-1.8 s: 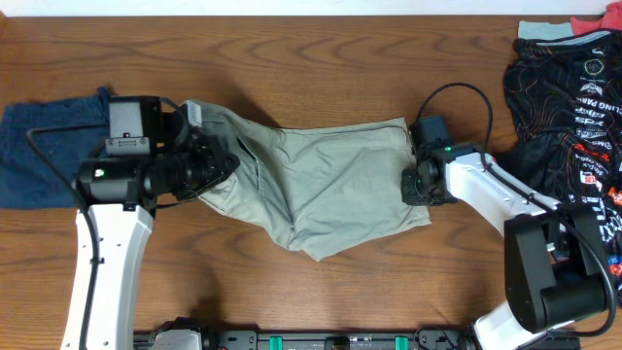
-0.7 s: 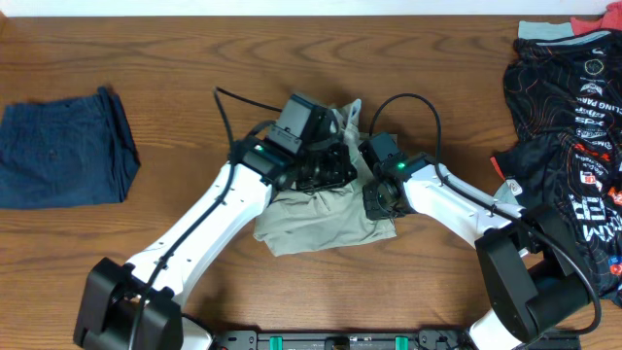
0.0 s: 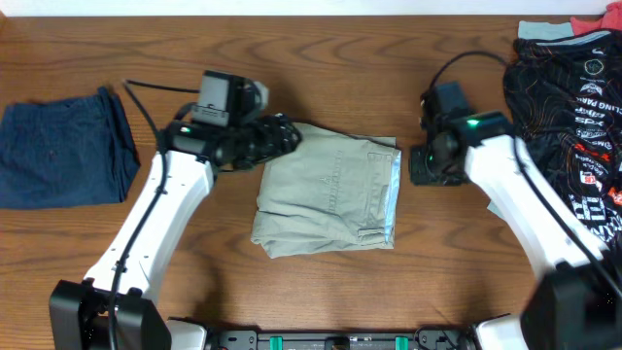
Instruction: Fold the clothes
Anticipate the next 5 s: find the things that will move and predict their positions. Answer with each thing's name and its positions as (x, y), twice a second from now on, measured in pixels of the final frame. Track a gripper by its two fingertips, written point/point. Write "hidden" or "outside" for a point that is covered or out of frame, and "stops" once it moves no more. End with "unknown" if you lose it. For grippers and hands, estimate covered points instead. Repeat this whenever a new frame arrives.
khaki shorts: (328, 193) (327, 193) (326, 193) (328, 189) (264, 138) (144, 114) (43, 127) stops
robot's left gripper: (266, 147)/(297, 136) (250, 163)/(287, 151) (269, 167)/(302, 155) (291, 159)/(294, 158) (258, 128)/(259, 128) (21, 130)/(46, 90) (55, 139)/(73, 96) (99, 129)/(131, 96) (225, 171)/(270, 165) (214, 221)/(263, 223) (208, 221)/(258, 220)
robot's right gripper: (412, 171)/(428, 171) (354, 210)/(367, 205) (366, 241)/(379, 238) (367, 238)/(383, 236) (388, 228)/(410, 229) (405, 218)/(433, 221) (406, 218)/(433, 221) (403, 217)/(434, 220) (392, 199)/(432, 204) (416, 228)/(460, 242) (425, 199)/(473, 206)

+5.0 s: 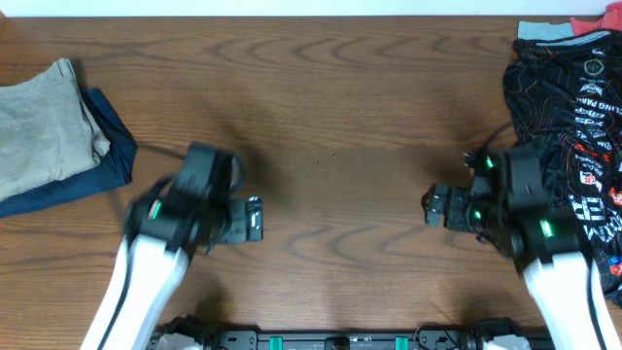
robot's left gripper: (208, 221)/(258, 220) (185, 216)/(238, 215) (184, 217)/(237, 216) (184, 217)/(237, 216) (184, 217)/(237, 217) (184, 218)/(238, 217) (184, 218)/(238, 217) (184, 218)/(238, 217) (184, 218)/(238, 217) (184, 218)/(238, 217) (159, 235)/(211, 223)
robot's right gripper: (425, 199)/(473, 206) (444, 211)/(495, 221) (445, 211)/(495, 221) (445, 211)/(496, 221) (464, 209)/(518, 216) (463, 191)/(517, 193) (450, 195)/(503, 194) stops

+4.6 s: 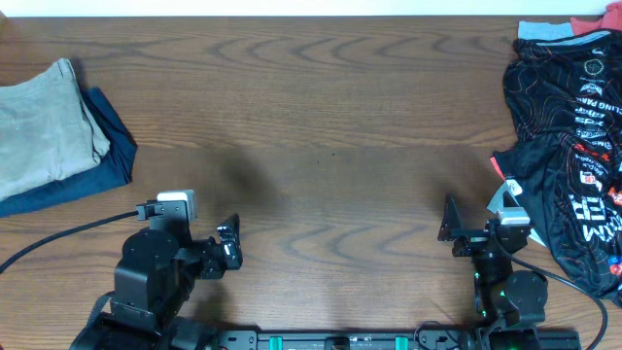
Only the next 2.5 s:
robot's left gripper: (184, 218)/(238, 217) (152, 243)/(203, 228) (156, 214)/(206, 205) (154, 192)/(206, 188) (160, 200)/(210, 195) (160, 200)/(210, 195)

